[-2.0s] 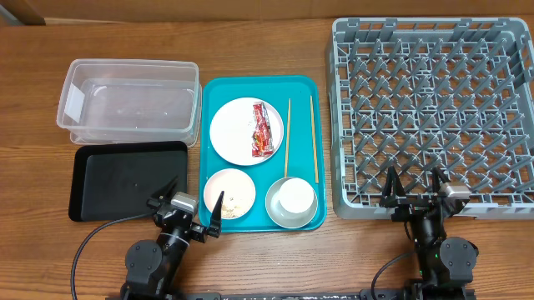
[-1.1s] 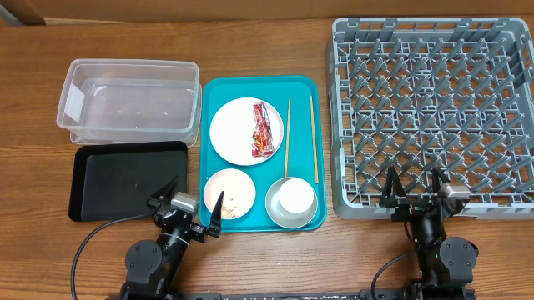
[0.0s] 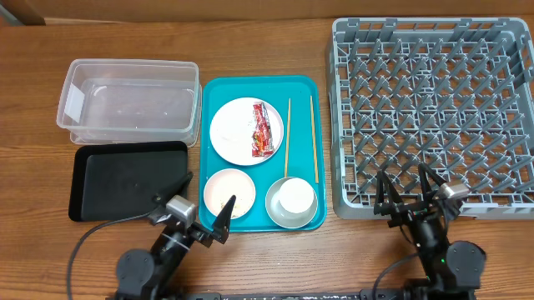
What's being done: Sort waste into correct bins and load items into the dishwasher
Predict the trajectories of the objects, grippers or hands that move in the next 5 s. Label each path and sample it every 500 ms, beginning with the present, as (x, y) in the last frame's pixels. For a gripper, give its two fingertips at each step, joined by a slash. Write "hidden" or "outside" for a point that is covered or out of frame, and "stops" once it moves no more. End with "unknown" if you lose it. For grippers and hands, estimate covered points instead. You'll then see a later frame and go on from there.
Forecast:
white cup: (296, 195) (296, 195) (296, 195) (296, 192) (297, 185) (302, 180) (304, 178) (303, 177) (334, 171) (376, 176) (371, 190)
robot's left gripper: (193, 174)/(233, 196) (204, 170)/(242, 185) (247, 175)/(284, 186) (270, 181)/(292, 186) (278, 186)/(279, 186) (281, 159)/(281, 159) (293, 168)/(293, 168) (292, 167)/(292, 167) (278, 163)/(293, 168) (236, 169)/(271, 171) (209, 168)/(248, 176)
robot's right gripper: (380, 171)/(419, 163) (388, 186)/(429, 187) (387, 186)/(428, 188) (379, 185)/(418, 193) (379, 184)/(418, 192) (352, 187)/(375, 175) (316, 208)/(328, 180) (305, 198)/(313, 178) (321, 191)/(338, 183) (367, 184)/(395, 191) (352, 185)/(396, 196)

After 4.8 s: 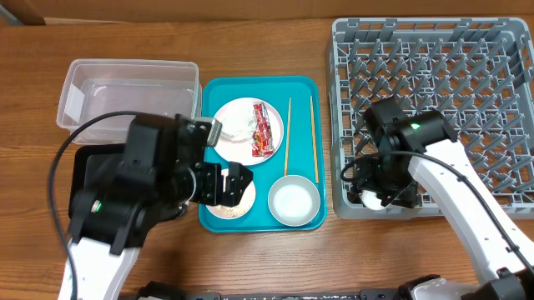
white cup: (373, 193) (368, 185) stops
pink bowl: (229, 194) (229, 194) (228, 193) (227, 193) (207, 184) (175, 169) (141, 157) (136, 154) (169, 167) (209, 189) (231, 191)
white rice: (230, 199) (230, 199) (229, 199) (228, 198) (205, 196) (168, 193) (142, 188) (135, 187) stops
robot's left gripper: (212, 169)/(253, 175) (217, 177)/(244, 180) (240, 184)/(269, 184) (252, 193)/(254, 193) (234, 166)/(234, 166) (170, 150)/(170, 150) (132, 146)/(132, 146) (127, 143)/(127, 143) (174, 158)/(174, 158) (235, 185)/(236, 185) (225, 181)/(255, 177)
robot's right gripper: (362, 193)/(391, 200) (358, 143)/(403, 157) (402, 159)/(450, 172) (399, 168)/(448, 181) stops

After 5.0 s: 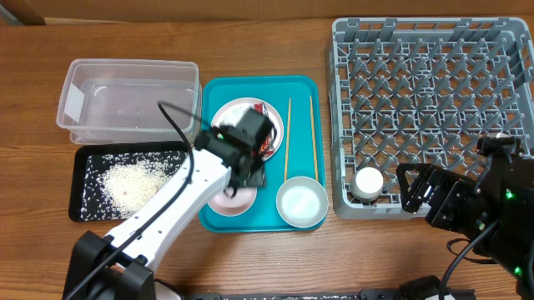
crumpled white napkin: (236, 126) hidden hidden hidden hidden hidden (149, 108) hidden hidden hidden hidden
red wrapper: (262, 130) (262, 130) (262, 130) (262, 130) (256, 126) (242, 115) (203, 102) (173, 105) hidden (177, 111) (177, 111)
robot's left gripper: (225, 181)/(255, 177) (223, 123)/(255, 121) (235, 145)/(236, 145) (180, 97)/(181, 96) (209, 100)/(240, 98) (260, 139)/(264, 139) (198, 83)/(199, 83) (159, 111)/(188, 103) (181, 131)/(218, 128) (165, 148)/(222, 144) (155, 112)/(211, 111)

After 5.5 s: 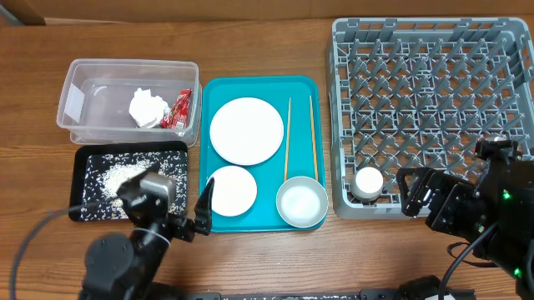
pink bowl: (231, 191) (231, 191) (231, 191) (231, 191) (231, 191) (231, 191) (231, 191) (231, 191) (231, 191) (243, 180) (256, 170)
robot's left gripper: (162, 163)/(212, 178) (178, 178)/(222, 192) (184, 177)/(226, 190) stops
robot's right gripper: (399, 174)/(448, 188) (399, 174)/(448, 188) (399, 174)/(448, 188) (397, 158)/(445, 171) (326, 185)/(368, 196) (290, 203)/(333, 205) (292, 209)/(323, 222) (285, 211)/(322, 227) (252, 203)/(281, 202) (245, 188)/(271, 179) (259, 192)/(259, 192)

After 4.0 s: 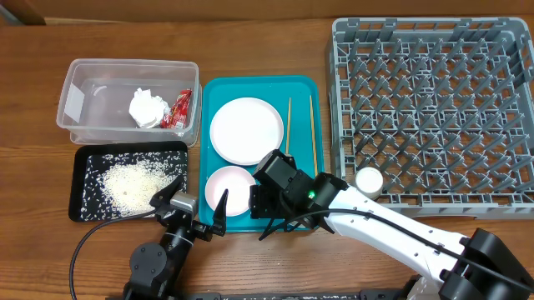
pink bowl: (231, 191) (243, 180) (256, 170) (296, 144) (385, 125) (456, 111) (442, 114) (434, 110) (436, 111) (430, 116) (414, 126)
robot's right gripper: (252, 203)/(281, 202) (245, 188)/(271, 179) (259, 192)/(259, 192) (343, 138)/(343, 138) (471, 117)/(472, 117) (466, 124)/(467, 124) (445, 125)/(446, 125) (446, 121)/(447, 121) (453, 120)/(453, 120) (430, 137)/(445, 139) (336, 146)/(365, 150)

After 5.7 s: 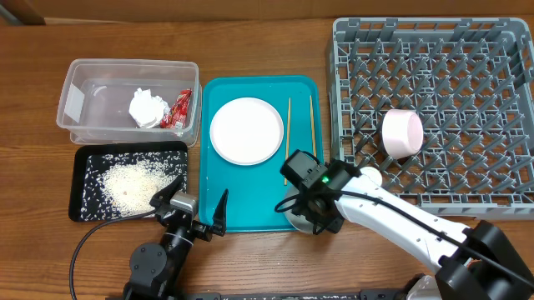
grey bowl: (308, 208) (306, 206) (301, 203) (302, 203) (299, 203) (292, 203) (277, 201) (254, 198) (254, 198) (291, 180) (384, 87)
robot's right gripper: (305, 211)/(327, 221) (316, 217)/(326, 221) (306, 229)/(321, 234) (301, 218)/(315, 225) (277, 212)/(291, 215) (284, 197)/(294, 196) (269, 202)/(269, 202) (266, 184)/(283, 182) (275, 200)/(288, 199) (307, 187)/(307, 187) (465, 108)/(465, 108)

